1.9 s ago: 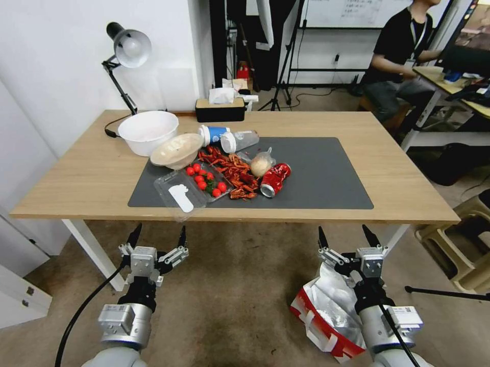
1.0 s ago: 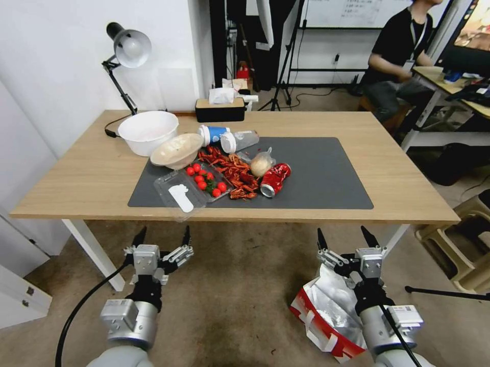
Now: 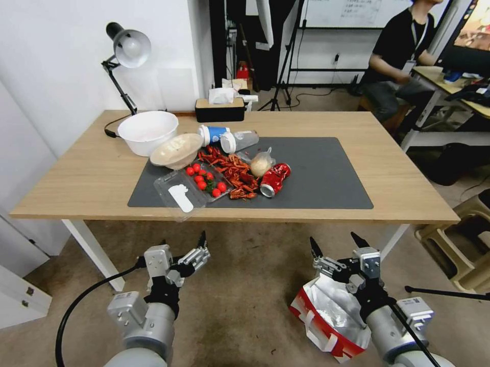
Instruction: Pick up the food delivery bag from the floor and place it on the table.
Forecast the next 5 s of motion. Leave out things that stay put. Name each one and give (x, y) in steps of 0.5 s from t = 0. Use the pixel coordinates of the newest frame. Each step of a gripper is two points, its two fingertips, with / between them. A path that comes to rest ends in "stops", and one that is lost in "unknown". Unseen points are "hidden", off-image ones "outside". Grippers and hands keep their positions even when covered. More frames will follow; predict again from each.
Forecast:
red and white delivery bag: (334, 312) (334, 312) (336, 311) (338, 309) (340, 307) (342, 306) (345, 304) (347, 302) (349, 300) (351, 298) (353, 296)
robot's left gripper: (168, 242)/(206, 233) (164, 240)/(202, 231) (162, 240)/(200, 231) (161, 240)/(200, 231) (161, 240)/(200, 231) (161, 240)/(199, 231) (160, 240)/(199, 231) stops

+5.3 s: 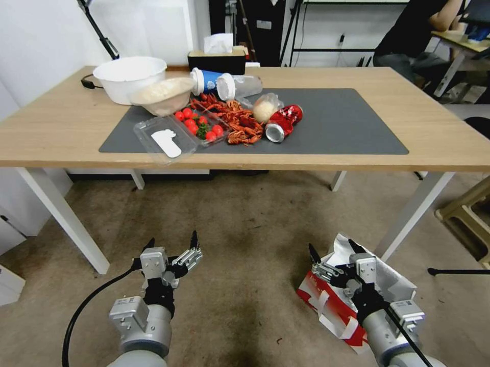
red and white delivery bag: (354, 295) (357, 293) (359, 290) (362, 287) (364, 284) (367, 281) (370, 279) stops

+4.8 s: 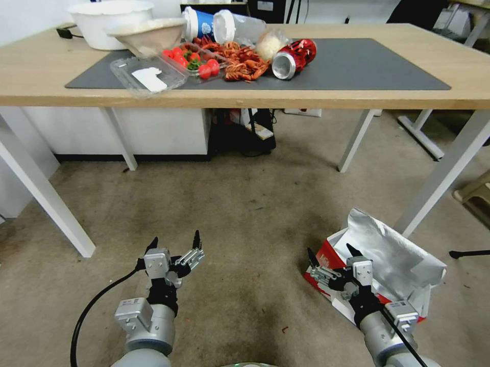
red and white delivery bag: (373, 277) (373, 277) (373, 277) (373, 277) (373, 277) (373, 277) (373, 277) (373, 277) (373, 277) (371, 279) (367, 287)
robot's right gripper: (347, 245)/(310, 249) (359, 238)/(321, 243) (370, 222)/(335, 231) (392, 210)/(359, 220) (387, 204)/(359, 218) (379, 195)/(355, 212) (365, 199)/(347, 220) (358, 209)/(344, 229) (356, 214)/(349, 223) (349, 220)/(349, 220) (335, 221)/(335, 221)

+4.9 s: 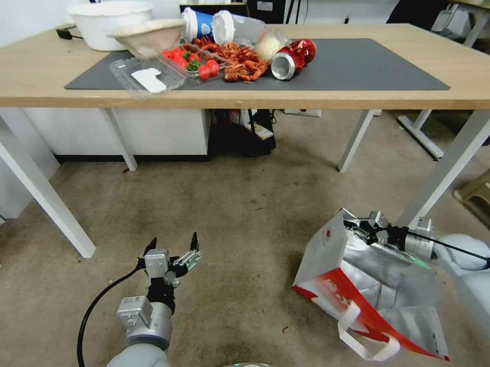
red and white delivery bag: (369, 286) (360, 291) (349, 296) (344, 300) (342, 303) (342, 306) (341, 307) (338, 309) (335, 312) (331, 314) (328, 317)
robot's right gripper: (338, 221)/(337, 221) (326, 219)/(326, 219) (327, 207)/(327, 207) (325, 212)/(325, 212) (323, 214)/(323, 214) (324, 217)/(324, 217) (322, 217)/(322, 217) (322, 218)/(322, 218) (319, 220)/(319, 220) (318, 221)/(318, 221) (316, 224)/(316, 224)

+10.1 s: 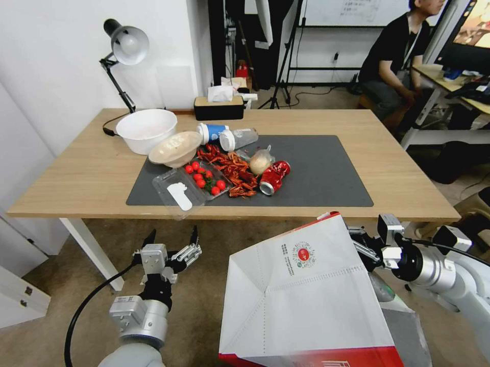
red and white delivery bag: (323, 325) (322, 326) (331, 307) (355, 233) (359, 205) (362, 177) (364, 154) (361, 147) (358, 140) (351, 136) (343, 131)
robot's right gripper: (312, 232)/(312, 232) (311, 232)/(311, 232) (317, 224)/(317, 224) (358, 142)/(358, 142) (411, 83)/(411, 83) (422, 92)/(422, 92) (419, 92)/(419, 92) (422, 99)/(422, 99) (423, 93)/(422, 93) (425, 96)/(408, 88) (424, 101)/(395, 87)

